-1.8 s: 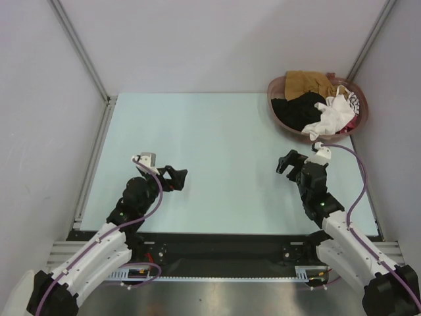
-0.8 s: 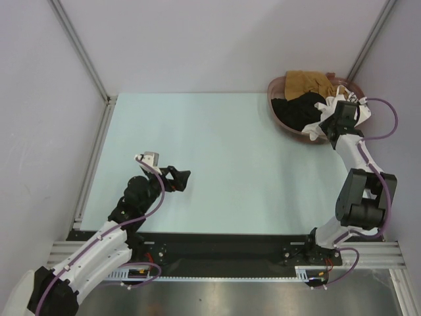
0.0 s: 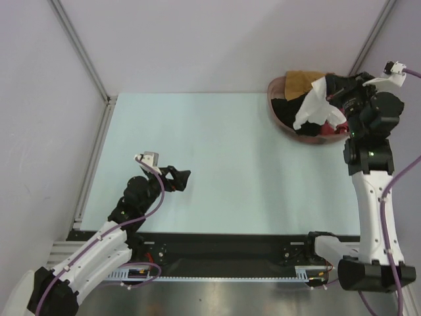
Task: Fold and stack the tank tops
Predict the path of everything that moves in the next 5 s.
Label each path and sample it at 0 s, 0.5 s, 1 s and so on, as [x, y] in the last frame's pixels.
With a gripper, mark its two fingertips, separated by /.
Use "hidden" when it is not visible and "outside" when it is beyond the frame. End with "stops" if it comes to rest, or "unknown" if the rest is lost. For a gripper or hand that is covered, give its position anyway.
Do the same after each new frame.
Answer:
white tank top: [318, 107] [277, 162] [235, 217] [234, 218] [234, 218] [234, 218] [234, 218] [234, 218] [236, 217] [240, 216] [244, 215]
left gripper: [190, 172]/[170, 167] [187, 170]/[167, 166] [183, 169]/[163, 166] [184, 172]/[166, 166] [186, 172]/[167, 166] [186, 172]/[167, 166] [187, 172]/[168, 166] [189, 173]/[170, 166] [194, 179]/[176, 170] [206, 196]/[189, 182] [218, 214]/[202, 193]
right gripper: [326, 76]/[327, 79] [273, 98]/[283, 103] [220, 120]/[238, 127] [231, 168]/[238, 151] [226, 185]/[228, 163] [216, 180]/[216, 159] [208, 174]/[207, 152] [211, 173]/[211, 159] [221, 171]/[222, 166] [234, 163]/[235, 159] [247, 156]/[248, 153]

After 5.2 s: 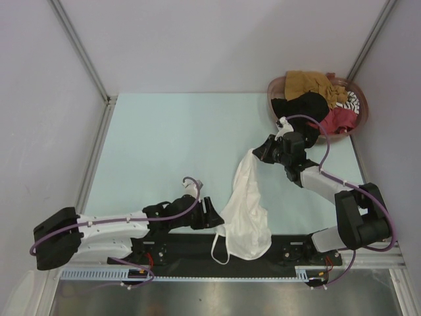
white tank top: [246, 214] [246, 214] [246, 213] [245, 213] [245, 212] [235, 196] [219, 169] [214, 175] [211, 181] stops
left gripper: [223, 222]/[208, 198] [227, 222]/[211, 200] [227, 220]/[214, 202] [224, 217]/[216, 206] [221, 215]/[218, 210] [205, 201]/[204, 199] [179, 179]/[177, 177] [172, 178]/[171, 176] [170, 183]/[170, 181] stops
right gripper: [253, 152]/[254, 150] [253, 152]/[254, 150] [252, 152]/[254, 150] [252, 152]/[254, 150] [252, 152]/[253, 150] [256, 149]/[257, 147] [262, 144]/[264, 141] [251, 145]/[252, 143] [235, 144]/[244, 145] [234, 161]/[245, 163] [235, 170]/[243, 172]

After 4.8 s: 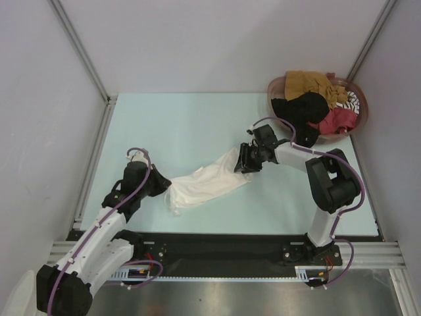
white tank top: [210, 182] [210, 182] [211, 169] [211, 164] [214, 177] [221, 178] [223, 170] [225, 165] stops
left gripper: [171, 184]/[170, 182] [171, 184]/[170, 182] [166, 169]/[165, 167] [157, 157]/[157, 155] [154, 156]/[153, 154] [177, 153]/[176, 151] [184, 142]/[183, 140] [191, 131]/[177, 112] [197, 162]/[180, 142] [208, 200]/[192, 179] [203, 200]/[186, 180]
right gripper: [235, 171]/[245, 173] [235, 169]/[239, 169] [249, 150]/[251, 149] [266, 138]/[267, 136] [273, 141]/[275, 139] [262, 137]/[263, 135] [254, 121]/[256, 119] [255, 110]/[267, 119] [267, 137]/[281, 146] [274, 172]/[286, 180] [273, 178]/[283, 186]

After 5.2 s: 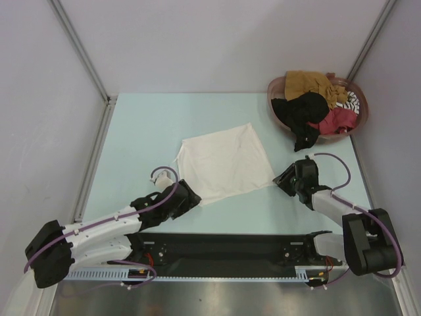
white tank top: [225, 165] [225, 166] [226, 169] [227, 170] [228, 171] stops
left gripper: [201, 199]/[184, 180] [189, 185]/[174, 167] [182, 164]/[174, 147] [181, 159]/[174, 144] [181, 157]/[175, 148] [181, 155]/[176, 153] [180, 151]/[173, 154] [179, 150]/[164, 146] [191, 179]/[182, 155] [206, 204]/[196, 183] [207, 206]/[203, 194]
right gripper: [273, 180]/[282, 188] [274, 186]/[276, 187] [275, 192]/[276, 194] [277, 195]/[278, 197] [279, 196]/[280, 198] stops

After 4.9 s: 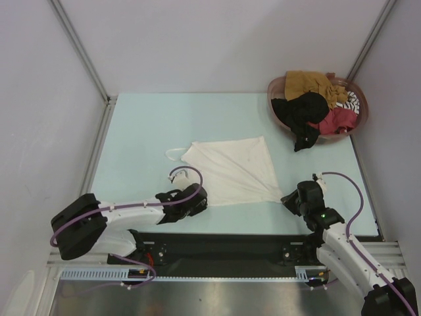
white tank top: [230, 172] [230, 172] [228, 177] [227, 181] [226, 182] [225, 180] [224, 178] [223, 177] stops
left gripper: [207, 207]/[203, 192] [207, 205]/[206, 200] [200, 213]/[200, 209] [195, 217]/[195, 214] [191, 217]/[191, 214] [188, 213]/[188, 210] [187, 206]/[187, 203] [187, 197]/[187, 194] [188, 188]/[186, 184] [188, 187]/[182, 168] [189, 190]/[184, 168]
right gripper: [281, 199]/[282, 201] [280, 199]/[282, 201] [278, 204]/[279, 206] [279, 207]/[280, 209] [279, 203]/[280, 205] [276, 198]/[278, 200] [273, 190]/[275, 192] [270, 181]/[272, 183] [267, 173]/[270, 175] [268, 171]/[277, 179] [261, 172]/[273, 179]

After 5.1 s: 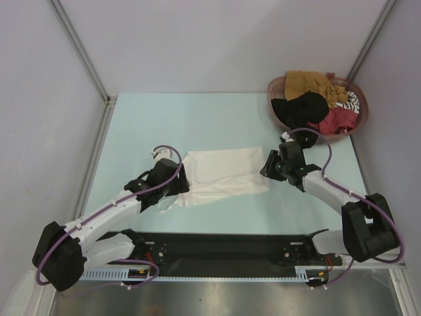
left gripper: [189, 191]/[184, 168] [188, 192]/[186, 170] [189, 194]/[187, 177] [188, 194]/[187, 184] [188, 194]/[187, 188] [186, 196]/[185, 193] [185, 201]/[185, 198] [186, 198]/[185, 196] [185, 193]/[184, 191] [185, 190]/[185, 188] [186, 188]/[185, 186]
right gripper: [261, 172]/[272, 179] [257, 173]/[267, 177] [256, 173]/[264, 176] [258, 174]/[261, 176] [259, 173]/[262, 175] [264, 178]/[266, 180] [272, 189]/[274, 191] [274, 191]/[276, 193] [274, 185]/[276, 187] [271, 179]/[273, 180] [268, 173]/[270, 174]

